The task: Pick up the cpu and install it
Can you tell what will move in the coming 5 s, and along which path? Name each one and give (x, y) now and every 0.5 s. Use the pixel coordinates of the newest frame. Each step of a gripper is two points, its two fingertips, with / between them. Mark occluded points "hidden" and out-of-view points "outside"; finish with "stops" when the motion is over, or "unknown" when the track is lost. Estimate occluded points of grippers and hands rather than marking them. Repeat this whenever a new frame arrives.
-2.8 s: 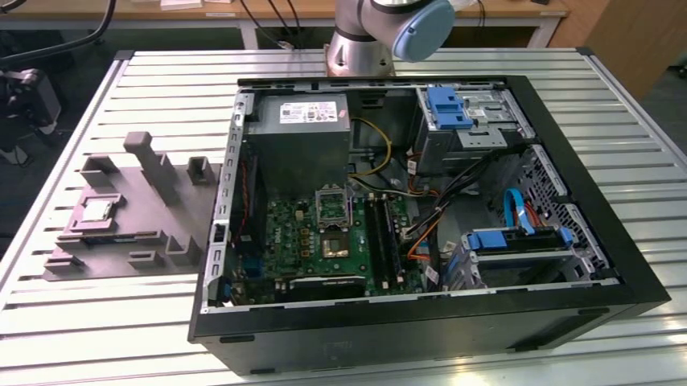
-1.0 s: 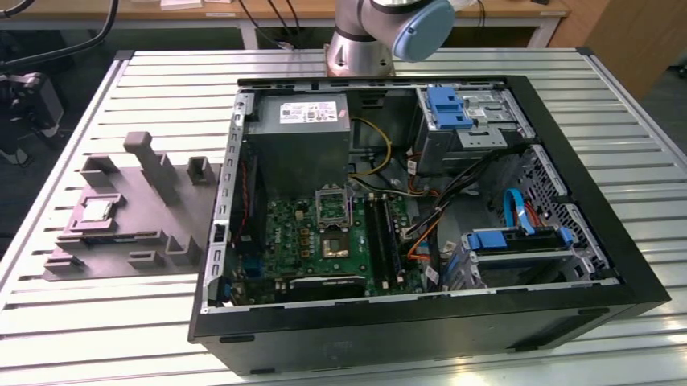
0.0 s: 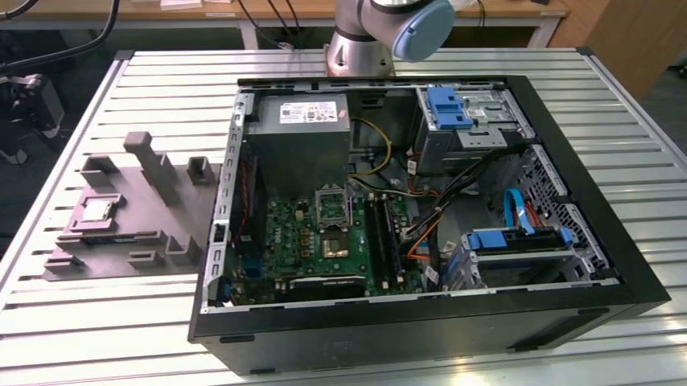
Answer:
gripper: (60, 154)/(21, 157) (61, 154)/(21, 158) (63, 156)/(23, 160) (63, 157)/(24, 160) (64, 159)/(25, 162) (65, 163)/(26, 166) (70, 166)/(32, 169) (76, 171)/(39, 173) (80, 174)/(43, 176) stops

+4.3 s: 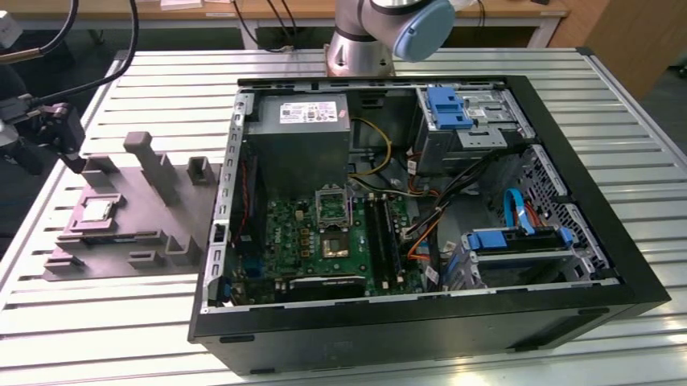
gripper: (81, 175)/(44, 177) (82, 175)/(45, 178) (82, 175)/(45, 178) (82, 176)/(45, 178) (85, 178)/(48, 181) (88, 182)/(52, 184) (89, 183)/(53, 186) (92, 186)/(56, 188) (95, 189)/(60, 191) stops

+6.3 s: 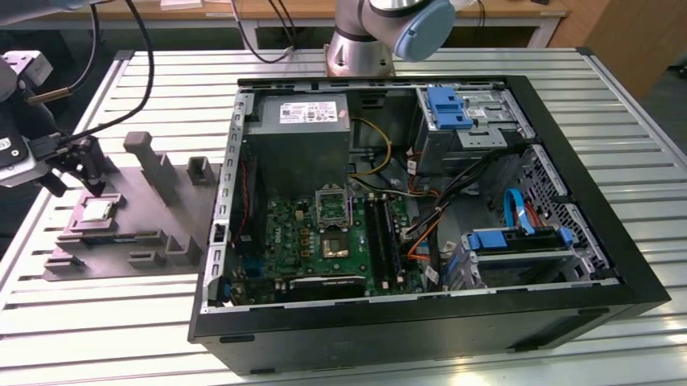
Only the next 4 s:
gripper: (101, 197)/(67, 199) (102, 199)/(68, 200) (103, 200)/(70, 201) (106, 201)/(68, 202) (107, 202)/(69, 203) (109, 205)/(72, 206) (111, 208)/(73, 209) (111, 209)/(75, 210) (111, 211)/(79, 212)

